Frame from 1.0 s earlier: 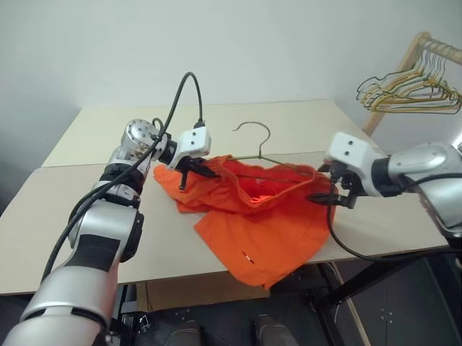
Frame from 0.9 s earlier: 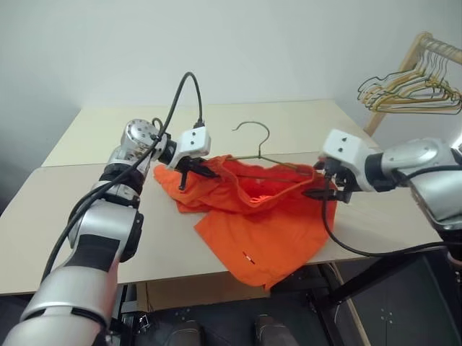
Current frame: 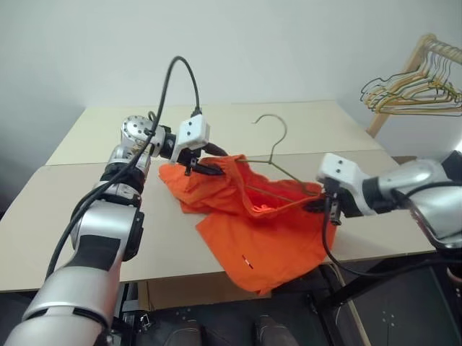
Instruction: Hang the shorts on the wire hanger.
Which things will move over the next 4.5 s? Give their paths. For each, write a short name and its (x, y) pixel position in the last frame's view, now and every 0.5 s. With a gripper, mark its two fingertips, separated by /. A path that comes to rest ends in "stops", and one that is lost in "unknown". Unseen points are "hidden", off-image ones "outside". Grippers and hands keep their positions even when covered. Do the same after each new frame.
orange shorts: (256, 217) (311, 213) (366, 209) (409, 205) (424, 217) (428, 230) (430, 238) (431, 244) (433, 264) (439, 286)
wire hanger: (269, 167) (338, 170) (407, 173) hidden hidden hidden hidden hidden hidden hidden
left gripper: (229, 156)/(225, 173) (236, 131)/(240, 152) (243, 105)/(254, 130) (246, 89)/(262, 115) (246, 81)/(262, 107) (247, 80)/(263, 108) (249, 81)/(265, 110) (244, 89)/(262, 116) (209, 126)/(228, 152) (192, 157)/(207, 187)
right gripper: (304, 204)/(302, 208) outside outside outside outside outside outside outside (344, 129)/(316, 154) (328, 149)/(307, 177)

